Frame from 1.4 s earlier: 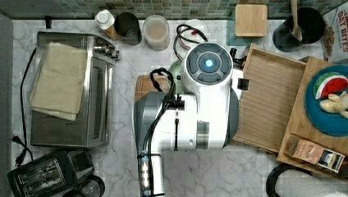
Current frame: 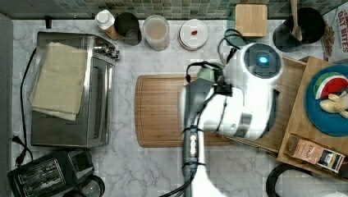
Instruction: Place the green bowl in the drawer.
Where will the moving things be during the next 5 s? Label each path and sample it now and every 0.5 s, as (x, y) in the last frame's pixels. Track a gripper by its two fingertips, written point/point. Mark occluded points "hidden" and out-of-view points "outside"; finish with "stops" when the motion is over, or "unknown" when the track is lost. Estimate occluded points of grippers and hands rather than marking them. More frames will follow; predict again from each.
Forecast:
green bowl: (214, 80) (265, 85) (290, 84) (281, 89) (272, 94) (264, 100) stops
gripper: (222, 96)/(220, 91) (263, 101)/(264, 96) (283, 102)/(285, 97) (278, 97)/(280, 92) (266, 101)/(267, 97) (260, 113)/(261, 110) (258, 119)/(263, 107) (256, 125)/(264, 105) stops

